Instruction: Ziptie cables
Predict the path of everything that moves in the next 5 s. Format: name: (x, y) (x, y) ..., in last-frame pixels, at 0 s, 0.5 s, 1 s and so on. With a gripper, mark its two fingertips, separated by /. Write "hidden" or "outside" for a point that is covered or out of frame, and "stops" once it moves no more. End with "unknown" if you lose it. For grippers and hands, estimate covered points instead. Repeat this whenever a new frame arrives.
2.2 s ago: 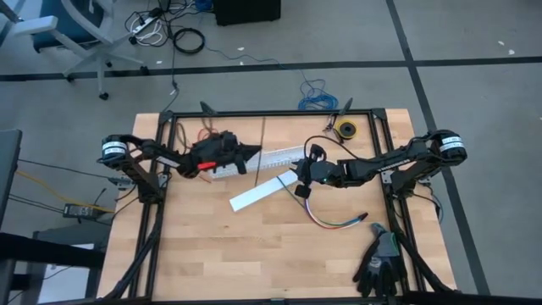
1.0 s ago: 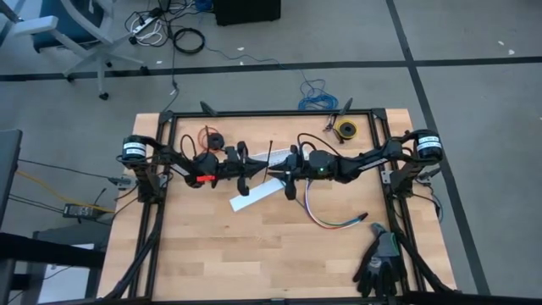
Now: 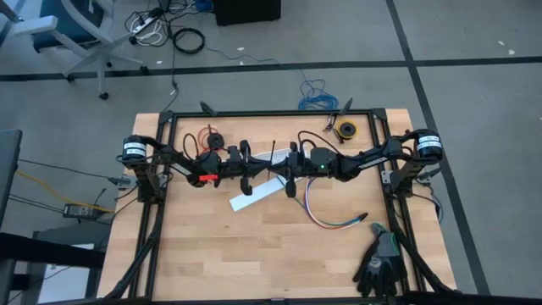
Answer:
robot's left gripper: (271, 162)/(271, 162) (275, 162)/(275, 163) (277, 155)/(277, 160) (277, 154)/(276, 159) (280, 147)/(280, 152) (279, 147)/(279, 149) (280, 152)/(280, 152) (277, 154)/(277, 154) (276, 149)/(276, 149) (277, 148)/(277, 148) (281, 150)/(281, 150)
robot's right gripper: (267, 169)/(267, 169) (268, 173)/(268, 173) (268, 177)/(268, 177) (270, 182)/(270, 182) (271, 183)/(271, 183) (271, 183)/(271, 183) (272, 180)/(272, 179) (277, 182)/(277, 178) (278, 174)/(278, 171) stops

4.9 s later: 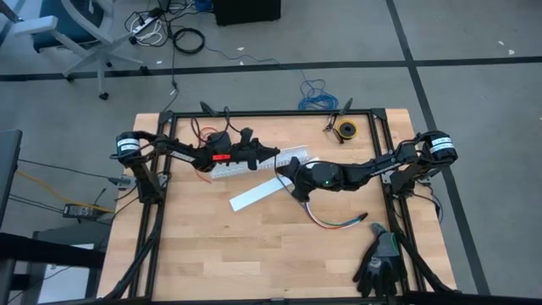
robot's left gripper: (280, 151)/(280, 151) (287, 154)/(287, 154) (285, 153)/(285, 153) (284, 153)/(284, 153) (284, 154)/(284, 154) (284, 155)/(284, 155) stops

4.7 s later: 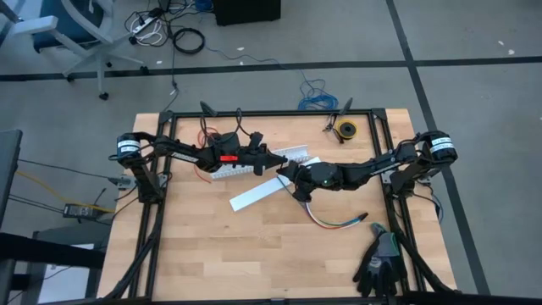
black zip tie: (280, 167) (279, 168) (279, 169) (278, 170) (278, 171) (277, 173) (276, 177) (275, 181) (274, 179) (276, 177) (279, 173)
robot's left gripper: (287, 160)/(287, 160) (287, 155)/(287, 155) (285, 151)/(285, 151) (285, 156)/(285, 156) (285, 157)/(285, 157) (286, 156)/(286, 156) (289, 153)/(289, 153) (291, 149)/(291, 149) (291, 147)/(291, 147) stops
robot's right gripper: (277, 172)/(277, 171) (274, 178)/(274, 177) (274, 179)/(274, 178) (278, 172)/(277, 172) (280, 175)/(278, 175) (277, 174)/(276, 174) (275, 175)/(274, 175) (274, 178)/(273, 177) (273, 175)/(273, 174) (271, 186)/(271, 184) (274, 177)/(274, 175)

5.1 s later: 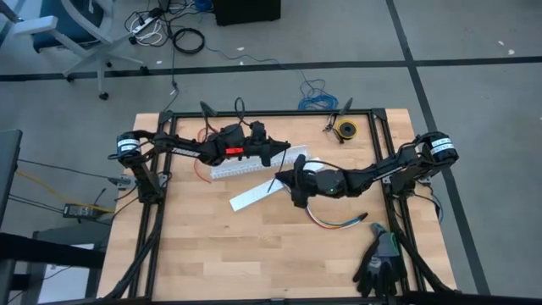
robot's left gripper: (290, 145)/(290, 145) (289, 143)/(289, 143) (291, 144)/(291, 144) (291, 144)/(291, 144) (290, 138)/(290, 138) (287, 130)/(287, 130) (284, 127)/(284, 128) (288, 138)/(288, 138) (292, 153)/(292, 153) (293, 162)/(293, 162) (292, 166)/(292, 167)
robot's right gripper: (275, 176)/(275, 175) (275, 181)/(274, 177) (278, 177)/(277, 174) (277, 184)/(276, 182) (277, 196)/(276, 193) (277, 197)/(277, 196) (277, 197)/(277, 197) (276, 184)/(276, 184) (273, 183)/(273, 183) (276, 186)/(276, 186) (278, 185)/(278, 185)

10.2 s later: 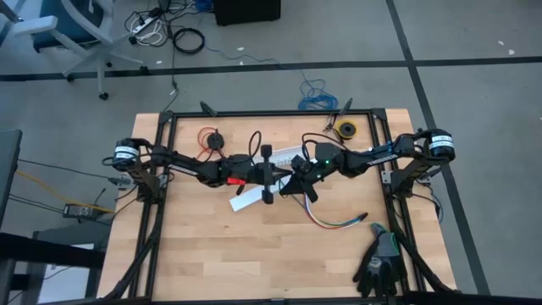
black zip tie: (279, 181) (279, 184) (279, 186) (278, 186) (278, 181) (265, 189) (266, 191) (269, 189) (269, 186) (269, 182) (269, 178)
robot's left gripper: (292, 173)/(292, 174) (292, 181)/(292, 181) (292, 182)/(292, 183) (292, 179)/(292, 179) (286, 172)/(286, 172) (279, 165)/(279, 165) (278, 158)/(278, 158) (278, 156)/(278, 156) (276, 151)/(276, 151) (277, 149)/(277, 149) (275, 142)/(275, 142)
robot's right gripper: (280, 192)/(280, 192) (279, 190)/(279, 190) (280, 189)/(280, 189) (280, 189)/(279, 186) (282, 184)/(281, 180) (284, 186)/(283, 181) (275, 183)/(274, 180) (264, 190)/(263, 188) (269, 185)/(268, 184) (271, 185)/(269, 184) (276, 176)/(275, 174)

